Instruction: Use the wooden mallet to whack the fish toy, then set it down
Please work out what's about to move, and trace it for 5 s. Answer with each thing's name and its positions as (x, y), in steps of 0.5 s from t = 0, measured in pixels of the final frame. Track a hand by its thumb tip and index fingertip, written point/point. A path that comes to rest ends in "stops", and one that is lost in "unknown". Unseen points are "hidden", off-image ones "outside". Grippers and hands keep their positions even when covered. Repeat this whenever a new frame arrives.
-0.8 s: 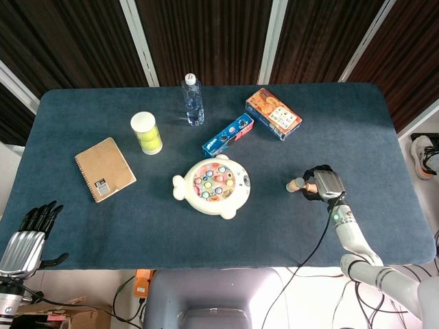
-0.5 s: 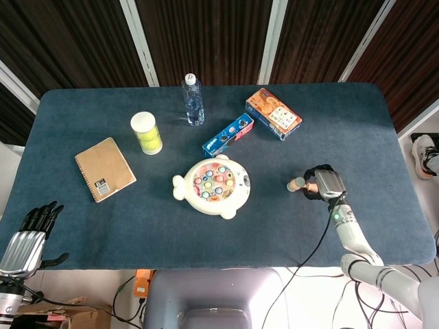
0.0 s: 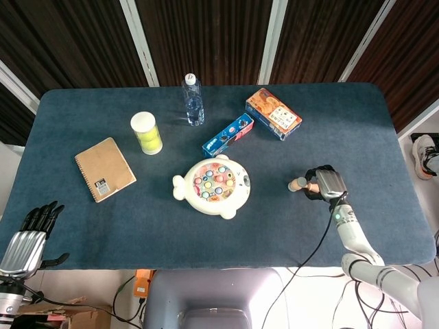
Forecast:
wooden mallet: (307, 186) (306, 184) (304, 179) (294, 173) (262, 163) (236, 169) (234, 172) (233, 174) (238, 175) (245, 177) (246, 180)
right robot hand: (303, 188)/(306, 180) (302, 188)/(307, 181) (301, 182)/(305, 175) (292, 176)/(295, 168) (260, 167)/(262, 158) (234, 173)/(233, 164) (232, 177)/(231, 167) (232, 179)/(230, 169) (237, 180)/(235, 170) (243, 181)/(241, 171) (244, 184)/(242, 173)

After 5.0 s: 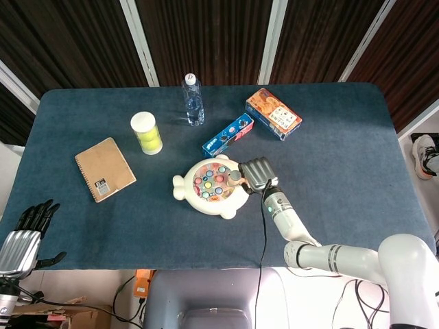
wooden mallet: (246, 180) (255, 175) (282, 183) (298, 188) stops
right robot hand: (244, 184)/(242, 173) (252, 180)/(252, 169) (279, 188)/(280, 177) (295, 193)/(298, 183) (297, 192)/(299, 182) (299, 191)/(299, 181) (299, 191)/(299, 181) (301, 191)/(299, 181) (303, 192)/(300, 178) (314, 200)/(311, 178) (347, 229)/(348, 191)

